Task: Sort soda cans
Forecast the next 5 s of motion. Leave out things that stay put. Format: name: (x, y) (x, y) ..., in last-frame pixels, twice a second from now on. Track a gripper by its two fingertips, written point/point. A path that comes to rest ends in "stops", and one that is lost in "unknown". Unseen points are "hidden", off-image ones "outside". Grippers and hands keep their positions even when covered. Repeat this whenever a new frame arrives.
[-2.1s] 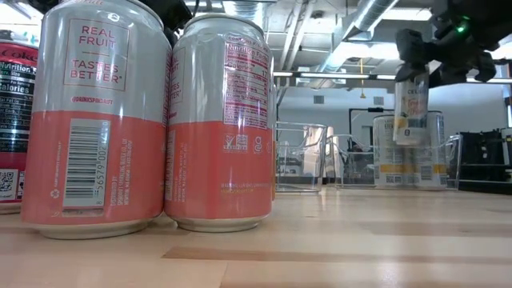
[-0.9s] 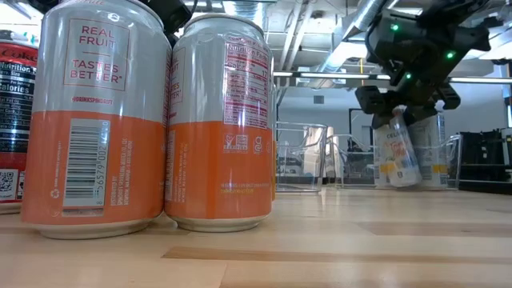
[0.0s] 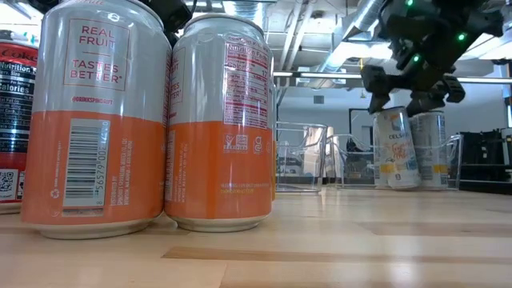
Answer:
robot's left gripper: (220, 79)/(217, 75) (221, 79)/(219, 74) (237, 41)/(237, 33) (251, 68)/(250, 56) (267, 99)/(270, 96) (263, 115)/(264, 114) (252, 124)/(252, 124) (247, 121)/(246, 121) (246, 105)/(245, 105) (230, 76)/(227, 71) (155, 45)/(123, 19)
robot's right gripper: (369, 110)/(401, 114) (378, 87)/(408, 95) (369, 6)/(388, 34) outside outside outside outside outside outside outside outside

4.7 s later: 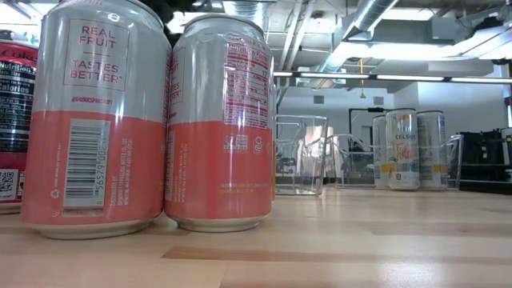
robot's left gripper: (196, 69)/(185, 57) (157, 43)/(119, 9) (163, 82)/(109, 50) (182, 69)/(136, 47) (158, 49)/(98, 8) (158, 72)/(98, 39) (161, 94)/(107, 75) (185, 80)/(155, 70) (234, 25)/(230, 10) (255, 50)/(258, 39) (267, 116)/(274, 113)

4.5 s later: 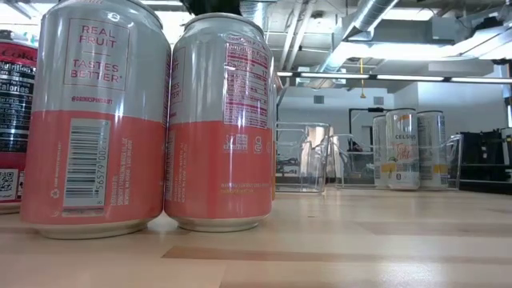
robot's left gripper: (255, 50)/(258, 39) (267, 116)/(274, 113) (253, 133)/(259, 131) (252, 134)/(257, 133) (256, 127)/(262, 127) (239, 88)/(243, 83) (233, 40)/(217, 8) (222, 35)/outside (239, 30)/outside (263, 69)/(212, 43) (269, 73)/(213, 47)

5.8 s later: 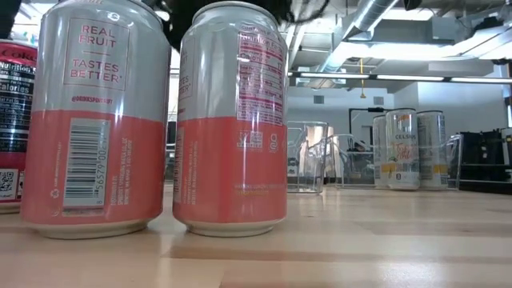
yellow and white Spindrift can: hidden hidden (275, 81) (279, 52) (283, 94) (283, 118) (280, 133) (278, 155) stops
robot's left gripper: (279, 103)/(243, 80) (282, 116)/(259, 107) (288, 61)/(283, 44) (277, 50)/(283, 38) (286, 91)/(293, 86) (283, 112)/(289, 109) (281, 115)/(288, 112) (278, 115)/(285, 111) (280, 85)/(285, 77) (278, 19)/outside outside

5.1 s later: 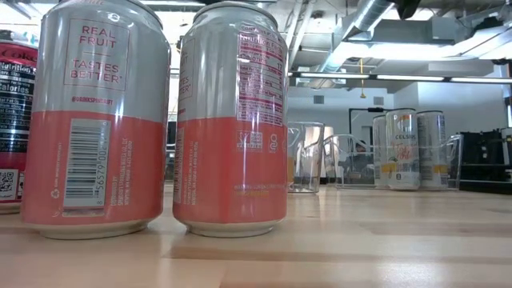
robot's left gripper: (225, 1)/outside (137, 62)/(134, 39) (79, 70)/(70, 43) (92, 84)/(75, 67) (171, 52)/(138, 21) (168, 82)/(138, 58) (168, 81)/(138, 58) (166, 83)/(136, 60) (168, 83)/(140, 60) (175, 77)/(148, 53) (172, 79)/(145, 55)
robot's right gripper: outside outside outside outside outside/(329, 14) outside/(275, 6) outside/(234, 23) outside/(244, 49) (241, 2)/(241, 75) (195, 31)/(208, 98) (195, 56)/(209, 95)

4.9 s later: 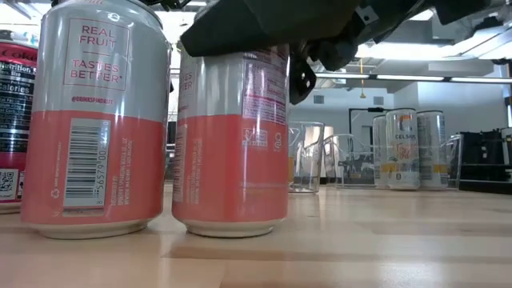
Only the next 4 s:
pink and white Spindrift can: (231, 120) (237, 78) (259, 29) (252, 108) (251, 123) (251, 138) (250, 154) stops
robot's left gripper: (172, 79)/(145, 55) (177, 83)/(163, 72) (174, 83)/(161, 74) (167, 87)/(154, 80) (166, 88)/(155, 80) (167, 87)/(157, 78) (168, 87)/(160, 75) (166, 86)/(158, 74) (172, 79)/(160, 65)
robot's right gripper: (193, 51)/(207, 96) (205, 15)/(217, 60) (241, 0)/(254, 24) (233, 83)/(248, 96) (223, 131)/(240, 137) (225, 127)/(245, 134) (221, 114)/(242, 123) (230, 56)/(248, 73) outside/(246, 28)

